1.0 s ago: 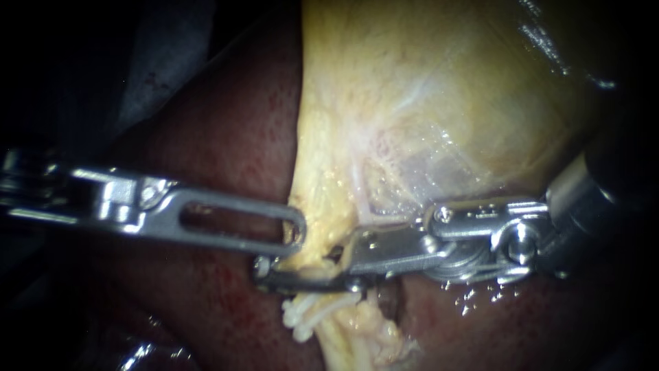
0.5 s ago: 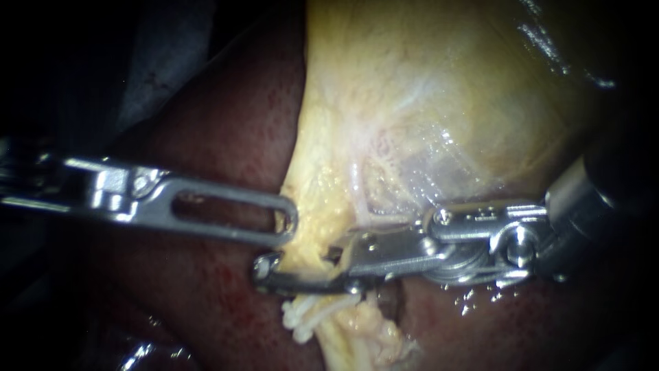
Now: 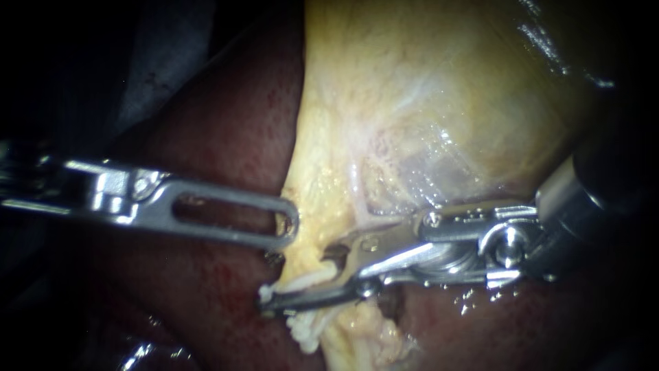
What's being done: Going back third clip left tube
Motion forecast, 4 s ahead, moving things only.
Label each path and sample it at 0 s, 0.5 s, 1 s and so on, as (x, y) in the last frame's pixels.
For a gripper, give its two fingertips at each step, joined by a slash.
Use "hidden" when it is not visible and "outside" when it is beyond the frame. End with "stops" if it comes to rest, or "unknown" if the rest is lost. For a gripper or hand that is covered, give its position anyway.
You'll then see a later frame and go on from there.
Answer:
white surgical clip: (299, 281) (300, 276) (295, 273) (299, 274) (303, 275) (307, 276) (318, 276) (347, 274) (357, 276)
white surgical clip: (318, 309) (318, 304) (315, 299) (319, 299) (323, 299) (327, 300) (335, 300) (356, 299) (366, 302)
white surgical clip: (329, 323) (328, 317) (323, 313) (328, 314) (332, 315) (336, 315) (342, 315) (359, 315) (368, 318)
yellowish tube (cystic duct): (320, 280) (320, 278) (317, 276) (319, 276) (322, 276) (325, 277) (334, 277) (359, 277) (369, 279)
thin pink tube (cystic artery): (366, 246) (367, 244) (367, 243) (368, 243) (370, 243) (372, 244) (377, 244) (392, 244) (397, 246)
left gripper: (299, 225)/(295, 221) (299, 225)/(295, 221) (300, 225)/(295, 221) (299, 225)/(295, 221) (301, 225)/(297, 221) (306, 227)/(302, 223) (319, 226)/(315, 223) (359, 222)/(354, 219) (371, 227)/(366, 224)
right gripper: (270, 259)/(258, 308) (269, 258)/(255, 312) (257, 258)/(250, 323) (346, 230)/(347, 299) (413, 204)/(421, 277) (450, 181)/(461, 255) (479, 163)/(491, 238) (479, 167)/(488, 242) (480, 169)/(489, 244)

